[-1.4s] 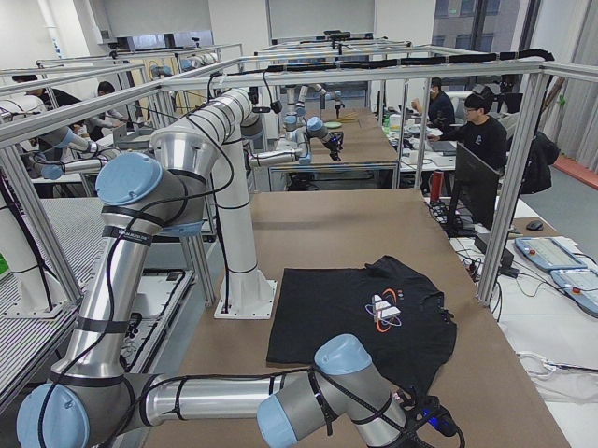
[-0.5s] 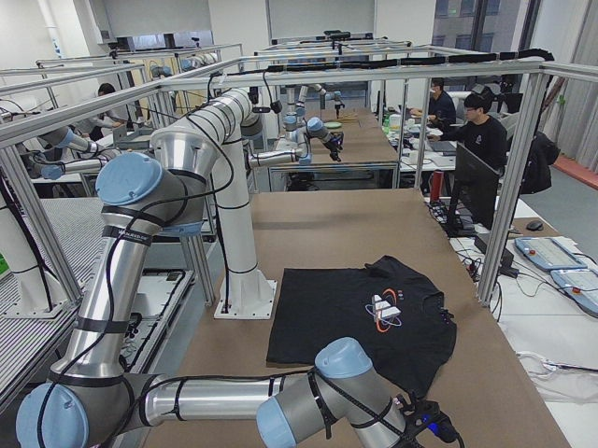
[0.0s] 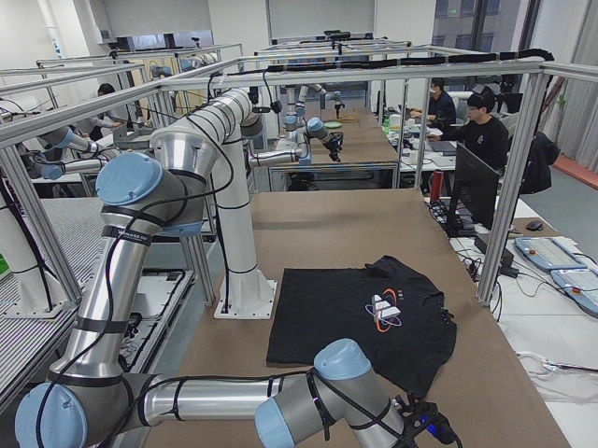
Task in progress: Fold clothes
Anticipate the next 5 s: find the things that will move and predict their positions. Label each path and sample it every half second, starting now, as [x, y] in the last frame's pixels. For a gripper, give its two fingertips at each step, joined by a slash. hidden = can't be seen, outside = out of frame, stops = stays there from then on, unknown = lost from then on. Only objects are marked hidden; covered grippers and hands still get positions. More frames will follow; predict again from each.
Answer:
right gripper: outside outside outside [448, 433]/[454, 429] [442, 426]/[448, 423] [435, 418]/[440, 415] [428, 411]/[433, 408] [426, 404]/[430, 402] [425, 398]/[429, 397] [421, 382]/[424, 381] [409, 347]/[412, 346]

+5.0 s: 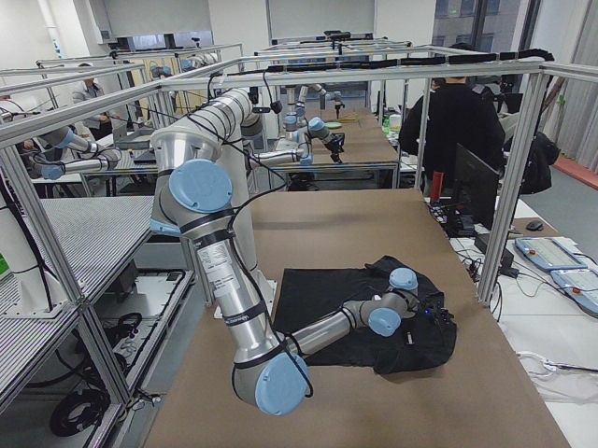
right gripper: [408, 344]/[411, 343] [408, 339]/[411, 338] [408, 334]/[411, 333] [407, 328]/[410, 327] [404, 330]/[407, 329] [401, 331]/[404, 330] [401, 332]/[404, 329] [398, 334]/[401, 330] [390, 341]/[393, 337] [381, 347]/[383, 343] [368, 347]/[371, 343]

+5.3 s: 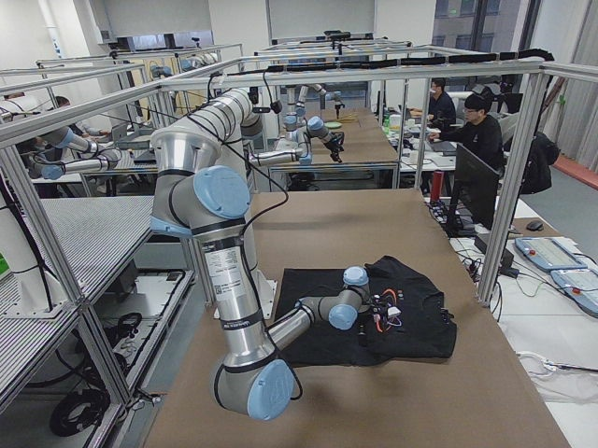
left gripper: [337, 161]/[342, 161] [355, 187]/[359, 186] [372, 212]/[376, 211] [388, 236]/[391, 235] [388, 252]/[391, 251] [388, 254]/[390, 253] [387, 251]/[389, 250] [386, 248]/[387, 247] [388, 252]/[390, 251] [392, 262]/[395, 261] [392, 269]/[395, 268]

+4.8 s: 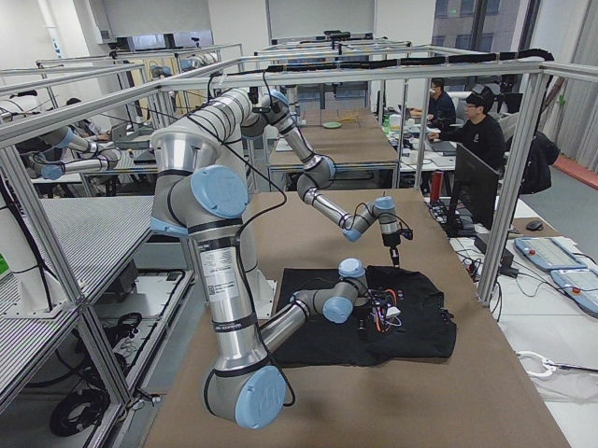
right gripper: [362, 342]/[364, 338] [361, 342]/[364, 338] [361, 342]/[364, 338] [361, 343]/[364, 339] [359, 343]/[362, 339] [357, 343]/[360, 339] [328, 350]/[326, 344] [299, 358]/[294, 351] [271, 366]/[263, 358] [267, 363]/[263, 359] [267, 359]/[264, 357]
left gripper: [395, 268]/[398, 267] [387, 270]/[390, 268] [380, 271]/[382, 270] [372, 273]/[375, 271] [359, 267]/[362, 266] [346, 261]/[349, 259] [334, 255]/[337, 254] [327, 254]/[330, 253] [324, 256]/[327, 255] [323, 257]/[326, 255] [320, 259]/[322, 257]

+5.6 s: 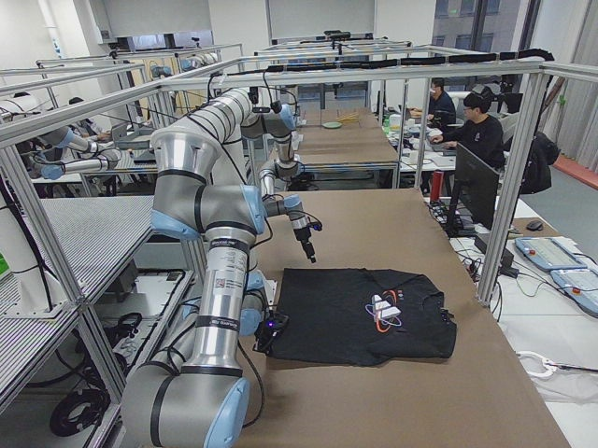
black printed T-shirt: [362, 316] [362, 316] [362, 316] [362, 315] [362, 314] [362, 312] [373, 312] [385, 312] [397, 312] [401, 314] [405, 316]
right gripper: [266, 356]/[263, 354] [266, 356]/[263, 354] [266, 356]/[263, 354] [267, 352]/[264, 350] [267, 345]/[265, 344] [268, 339]/[265, 337] [315, 338]/[312, 336] [363, 337]/[360, 335] [408, 336]/[405, 334] [421, 341]/[415, 338] [433, 345]/[424, 341]
left gripper: [312, 263]/[315, 261] [300, 267]/[303, 265] [289, 269]/[292, 268] [286, 265]/[289, 264] [286, 257]/[288, 257] [286, 250]/[288, 249] [318, 245]/[320, 245] [352, 241]/[354, 240] [383, 237]/[386, 236] [394, 245]/[399, 244] [405, 252]/[411, 253]

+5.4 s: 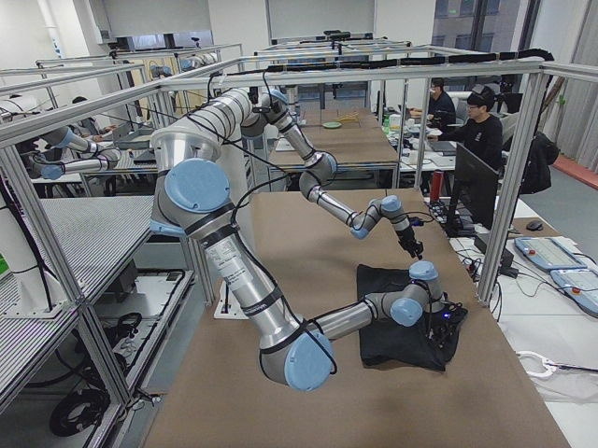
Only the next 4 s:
black printed T-shirt: [408, 318] [407, 318] [406, 318] [406, 318] [406, 318] [406, 318] [371, 320] [347, 322] [326, 324]
right gripper: [443, 348]/[432, 343] [409, 350]/[398, 345] [378, 352]/[367, 347] [373, 354]/[365, 350] [368, 356]/[362, 353] [364, 358]/[360, 355] [332, 316]/[329, 314] [321, 303]/[317, 301] [316, 298]/[310, 297]

